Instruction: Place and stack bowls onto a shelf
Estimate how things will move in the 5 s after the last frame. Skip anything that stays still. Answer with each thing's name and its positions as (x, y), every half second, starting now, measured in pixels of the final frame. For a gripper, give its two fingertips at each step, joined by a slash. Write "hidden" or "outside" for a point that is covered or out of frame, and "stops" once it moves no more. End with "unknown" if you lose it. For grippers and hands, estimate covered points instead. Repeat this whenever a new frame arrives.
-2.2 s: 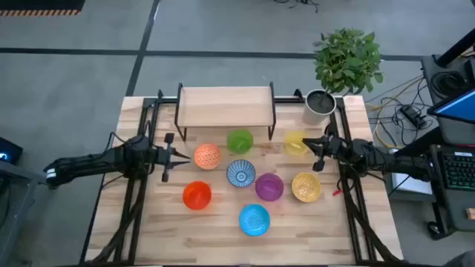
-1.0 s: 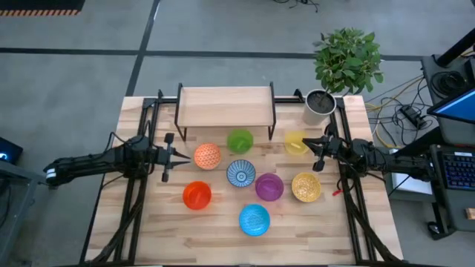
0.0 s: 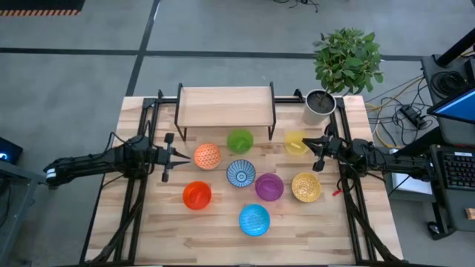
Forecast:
red-orange plastic bowl: (197, 195) (197, 195) (197, 195) (197, 195) (197, 195) (197, 195) (196, 195) (196, 195) (194, 198) (207, 152) (208, 111)
robot's left gripper: (191, 160)/(191, 162) (182, 143)/(181, 145) (172, 142)/(171, 144) (197, 137)/(198, 139) (207, 155)/(207, 156) (200, 180)/(200, 182) (192, 175)/(192, 184) (192, 180)/(193, 185) (193, 189)/(193, 189) (208, 140)/(208, 140) (195, 91)/(195, 91)
robot's right gripper: (301, 141)/(301, 141) (301, 141)/(301, 141) (304, 138)/(304, 138) (306, 133)/(306, 133) (306, 130)/(307, 129) (302, 132)/(302, 131) stops

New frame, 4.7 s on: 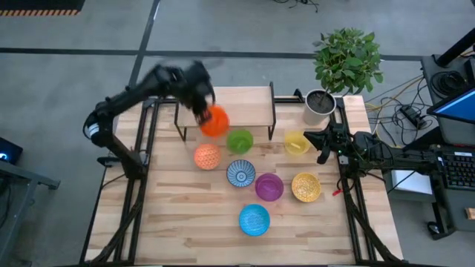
red-orange plastic bowl: (214, 121) (204, 104) (201, 101) stops
robot's left gripper: (205, 107)/(205, 107) (192, 94)/(192, 94) (191, 94)/(191, 94) (189, 92)/(191, 94) (209, 98)/(210, 100) (218, 124)/(218, 126) (206, 128)/(206, 131) (194, 131)/(194, 134) (188, 125)/(188, 128) stops
robot's right gripper: (300, 135)/(300, 134) (300, 135)/(300, 134) (300, 135)/(300, 135) (300, 135)/(300, 135) (299, 136)/(299, 136) (290, 142)/(290, 141) (276, 137)/(277, 137) (272, 153)/(272, 153) (272, 176)/(272, 175) (271, 179)/(271, 178) (264, 175)/(264, 174)

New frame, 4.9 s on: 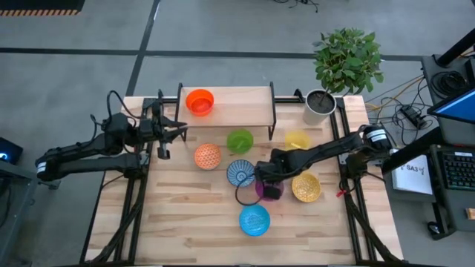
purple plastic bowl: (269, 187) (269, 187) (268, 187) (266, 187) (268, 189) (237, 152) (218, 118) (208, 97) (204, 95) (203, 98) (202, 101)
robot's left gripper: (187, 124)/(188, 127) (187, 124)/(188, 127) (188, 124)/(188, 127) (188, 124)/(188, 127) (187, 124)/(188, 127) (187, 124)/(187, 126) (180, 124)/(180, 127) stops
robot's right gripper: (266, 177)/(266, 176) (263, 175)/(263, 169) (262, 177)/(262, 171) (263, 177)/(263, 176) (267, 175)/(267, 175) (238, 137)/(238, 137) (218, 98)/(218, 98) (219, 85)/(219, 85) (212, 83)/(212, 83) (210, 84)/(213, 81) (203, 100)/(204, 99)

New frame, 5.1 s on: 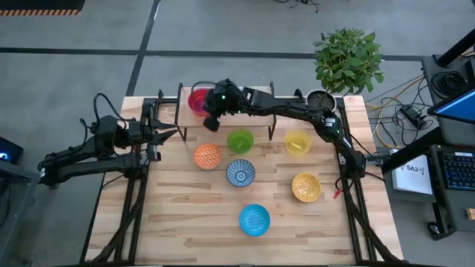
orange patterned ceramic bowl: (207, 156) (207, 156) (207, 156) (207, 156) (207, 156) (207, 156) (207, 156) (207, 156) (208, 156) (215, 150) (237, 123)
robot's left gripper: (178, 126)/(179, 129) (182, 127)/(183, 129) (191, 125)/(192, 127) (205, 137)/(205, 139) (208, 150)/(208, 152) (210, 164)/(210, 166) (210, 165)/(210, 173) (210, 169)/(210, 174) (209, 173)/(209, 173) (217, 170)/(217, 170) (237, 140)/(237, 140)
robot's right gripper: (203, 107)/(204, 106) (220, 141)/(220, 141) (249, 164)/(249, 164) (265, 170)/(265, 170) (273, 172)/(273, 171) (277, 170)/(277, 170) stops

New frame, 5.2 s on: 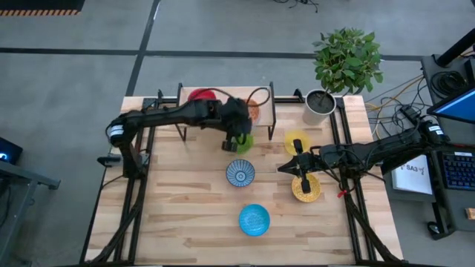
orange patterned ceramic bowl: (246, 113) (245, 102) (244, 96) (247, 98) stops
robot's left gripper: (245, 129)/(245, 129) (244, 116)/(244, 116) (245, 111)/(245, 111) (247, 113)/(247, 113) (247, 112)/(247, 114) (249, 107)/(249, 112) (248, 100)/(248, 109) (249, 118)/(249, 124) (246, 112)/(246, 116) (246, 118)/(246, 122) (236, 133)/(236, 138)

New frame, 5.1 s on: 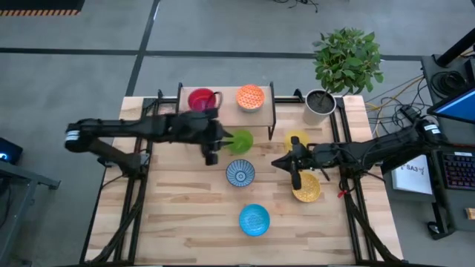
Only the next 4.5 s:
translucent yellow plastic bowl: (298, 142) hidden hidden hidden hidden hidden (262, 155) (228, 138) (207, 117) (206, 91)
robot's left gripper: (233, 136)/(233, 140) (207, 122)/(208, 126) (200, 122)/(202, 126) (195, 116)/(197, 119) (195, 116)/(197, 119) (195, 116)/(197, 120) (187, 113)/(189, 117) (180, 115)/(182, 119) (176, 116)/(178, 119) (171, 115)/(173, 119)
robot's right gripper: (271, 163)/(271, 163) (272, 167)/(272, 167) (285, 159)/(286, 158) (286, 151)/(292, 147) (283, 152)/(288, 148) (281, 154)/(281, 154) (257, 166)/(257, 166) (227, 155)/(227, 155) (208, 126)/(208, 126) (206, 105)/(206, 105)

